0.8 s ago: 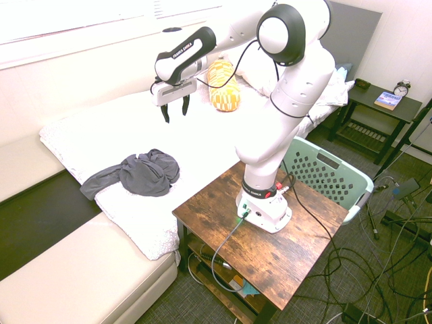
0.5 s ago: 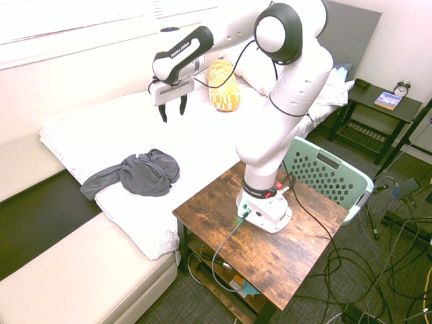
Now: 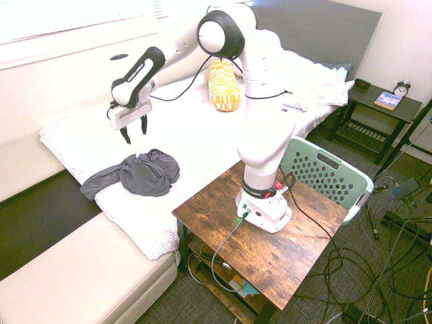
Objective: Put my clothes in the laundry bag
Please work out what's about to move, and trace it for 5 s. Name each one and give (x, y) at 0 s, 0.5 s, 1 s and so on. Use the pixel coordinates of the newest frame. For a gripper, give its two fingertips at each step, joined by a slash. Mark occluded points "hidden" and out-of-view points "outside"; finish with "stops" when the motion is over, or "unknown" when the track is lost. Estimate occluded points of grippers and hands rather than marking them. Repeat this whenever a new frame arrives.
dark gray garment: (140, 175) (140, 175) (140, 175) (140, 175) (140, 174) (140, 174) (150, 159) (208, 109) (260, 112) (310, 129) (320, 149)
robot gripper: (130, 144)/(144, 134) (136, 159)/(150, 149) (143, 172)/(154, 162) (146, 172)/(153, 164) (146, 167)/(152, 162) (146, 162)/(150, 159) (167, 127)/(170, 125) (212, 54)/(215, 52) (266, 55)/(269, 53) (322, 75)/(325, 73) (338, 99)/(342, 96)

